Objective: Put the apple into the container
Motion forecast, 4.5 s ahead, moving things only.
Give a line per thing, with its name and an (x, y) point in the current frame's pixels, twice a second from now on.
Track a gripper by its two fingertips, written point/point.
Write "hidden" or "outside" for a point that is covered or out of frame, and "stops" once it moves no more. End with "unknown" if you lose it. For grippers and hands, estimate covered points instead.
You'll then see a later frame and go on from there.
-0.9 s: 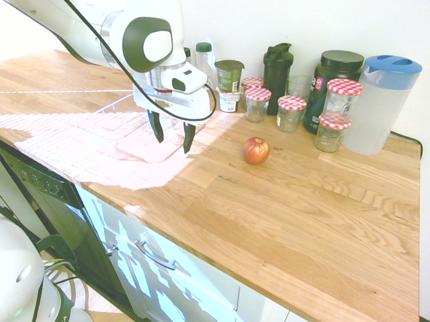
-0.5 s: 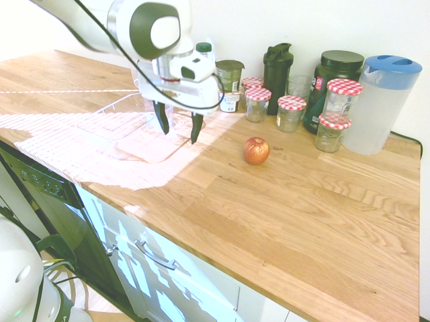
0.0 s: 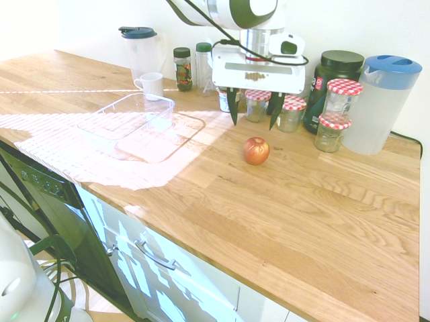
red apple: (256, 151) (254, 151) (253, 150) (250, 147) (225, 130) (162, 102) (134, 102) (137, 116) (140, 120) (144, 120)
gripper: (267, 125)/(235, 120) (273, 148)/(242, 142) (269, 157)/(239, 150) (263, 161)/(238, 155) (248, 118)/(223, 113) (160, 91)/(137, 88) (143, 111)/(122, 108) (148, 124)/(128, 123) (149, 123)/(129, 121) (160, 93)/(133, 92)

